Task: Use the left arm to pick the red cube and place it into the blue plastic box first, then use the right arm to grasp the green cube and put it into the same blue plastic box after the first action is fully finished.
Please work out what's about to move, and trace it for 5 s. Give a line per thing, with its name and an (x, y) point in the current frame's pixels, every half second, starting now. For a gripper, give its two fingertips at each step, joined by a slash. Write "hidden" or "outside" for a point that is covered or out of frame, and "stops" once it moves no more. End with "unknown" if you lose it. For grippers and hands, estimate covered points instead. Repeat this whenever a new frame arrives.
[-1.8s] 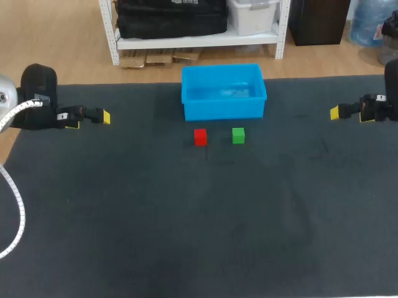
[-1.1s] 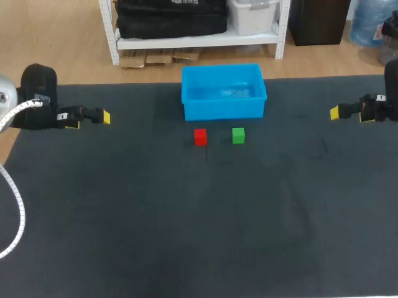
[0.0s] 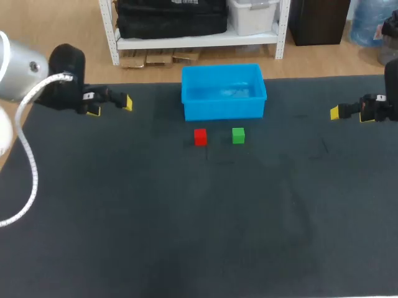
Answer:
robot's left gripper: (98, 112)/(128, 108) (113, 104)/(145, 100) (127, 97)/(160, 94) (138, 91)/(173, 90) (149, 89)/(185, 89) (159, 90)/(195, 90) (169, 95)/(204, 95) (174, 103)/(208, 104) (177, 114)/(211, 114) (176, 124)/(210, 124) (177, 132)/(210, 131)

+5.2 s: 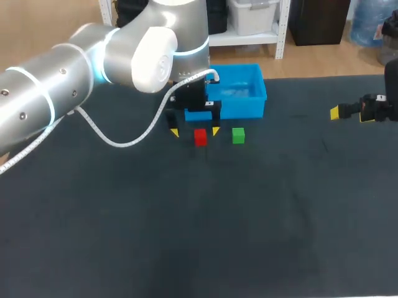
red cube: (200, 137) (200, 137) (200, 137) (199, 137) (194, 134) (191, 125) (187, 112) (185, 101) (192, 83) (193, 72) (199, 67)
robot's left gripper: (178, 134)/(210, 133) (177, 136)/(209, 136) (178, 139)/(210, 139) (187, 142)/(202, 141) (189, 139)/(200, 139) (184, 130)/(196, 131) (181, 117)/(192, 118) (178, 106)/(189, 107) (186, 87)/(197, 89) (186, 76)/(197, 77) (193, 73)/(204, 73)

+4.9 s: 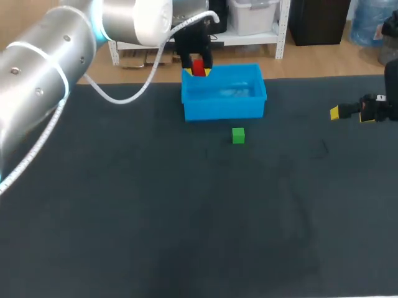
red cube: (198, 68) (200, 67) (202, 66) (206, 82) hidden hidden hidden hidden hidden hidden hidden
robot's left gripper: (192, 73)/(204, 73) (196, 71)/(207, 71) (197, 72)/(208, 71) (197, 76)/(211, 74) (189, 75)/(220, 72) (187, 74)/(217, 71) (183, 70)/(213, 67) (175, 75)/(205, 73) (171, 86)/(202, 86) (165, 95)/(194, 98) (158, 104)/(183, 111)

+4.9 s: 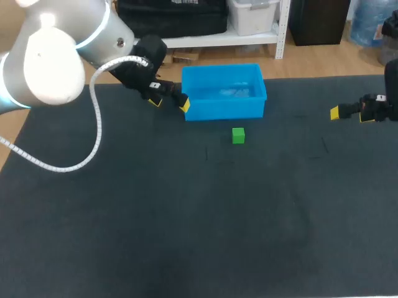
robot's left gripper: (159, 103)/(184, 109) (155, 112)/(179, 121) (152, 115)/(177, 124) stops
robot's right gripper: (332, 117)/(359, 119) (332, 117)/(359, 119) (332, 117)/(359, 119) (332, 117)/(359, 119) (312, 109)/(341, 111) (288, 104)/(319, 106) (269, 103)/(301, 105) (254, 104)/(287, 105) (241, 102)/(274, 102) (232, 104)/(266, 102) (229, 114)/(262, 112)

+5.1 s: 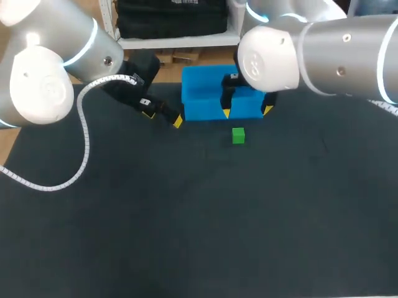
green cube: (238, 135) (238, 135) (238, 135) (238, 135) (238, 135) (238, 135) (238, 135) (238, 133) (240, 124) (244, 109) (248, 94)
robot's right gripper: (229, 117)/(262, 114) (224, 123)/(257, 119) (222, 127)/(255, 124) (226, 133)/(258, 130) (225, 136)/(256, 132) (222, 138)/(253, 135) (224, 139)/(250, 137) (231, 140)/(242, 140) (234, 131)/(245, 130) (237, 117)/(248, 117) (241, 99)/(253, 99)

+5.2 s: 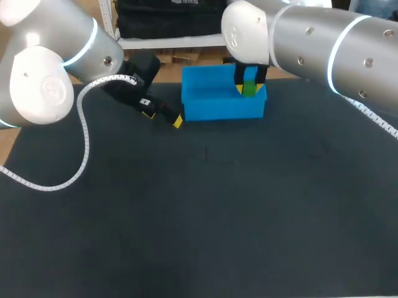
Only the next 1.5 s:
green cube: (249, 88) (249, 70) (248, 58) (246, 56)
robot's right gripper: (242, 92)/(254, 92) (242, 74)/(253, 74) (240, 62)/(251, 63) (237, 59)/(248, 60)

